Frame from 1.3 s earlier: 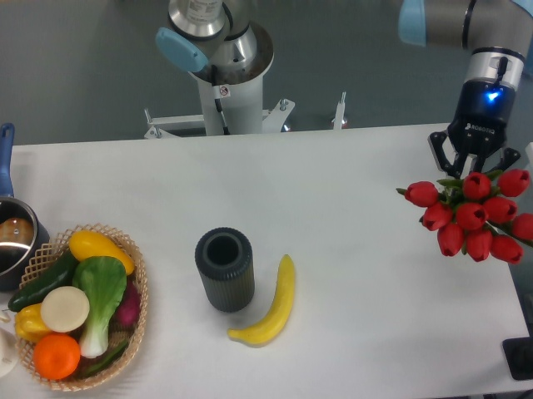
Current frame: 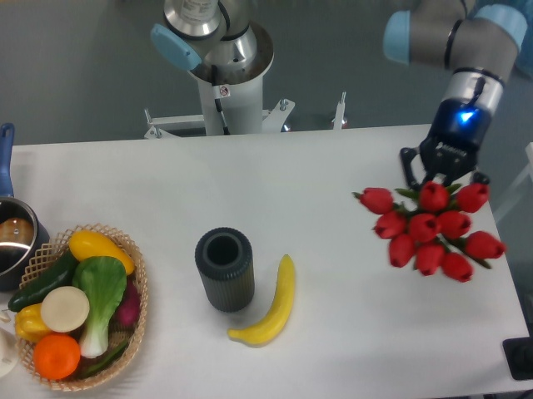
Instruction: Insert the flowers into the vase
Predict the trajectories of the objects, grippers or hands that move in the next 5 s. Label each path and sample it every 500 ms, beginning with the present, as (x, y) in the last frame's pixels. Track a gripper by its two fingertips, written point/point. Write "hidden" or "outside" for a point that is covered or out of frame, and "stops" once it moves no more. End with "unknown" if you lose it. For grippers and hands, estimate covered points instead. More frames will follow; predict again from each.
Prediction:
red tulip bouquet: (430, 223) (369, 191) (309, 160) (256, 141) (221, 135) (213, 148) (215, 167) (220, 189) (229, 211) (231, 220) (226, 222)
gripper: (431, 222)/(419, 218) (367, 233)/(356, 227) (313, 204)/(303, 198) (259, 202)/(250, 195) (225, 192)/(217, 184) (221, 199)/(213, 191) (222, 211)/(214, 203) (224, 227)/(216, 219) (231, 244)/(223, 235) (235, 251)/(226, 241) (230, 250)/(221, 240)

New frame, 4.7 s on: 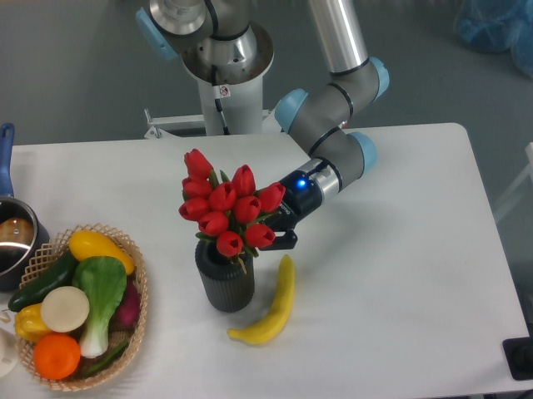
red tulip bouquet: (231, 221) (224, 222) (218, 219) (218, 218) (229, 222) (231, 221) (227, 223) stops
gripper: (234, 250)/(225, 240) (228, 250)/(218, 240) (224, 248)/(215, 237) (220, 247)/(210, 236) (228, 253)/(211, 234) (240, 256)/(210, 223) (244, 257)/(211, 221) (250, 244)/(215, 209) (259, 232)/(223, 200) (312, 215)/(270, 189) (447, 147)/(394, 141)

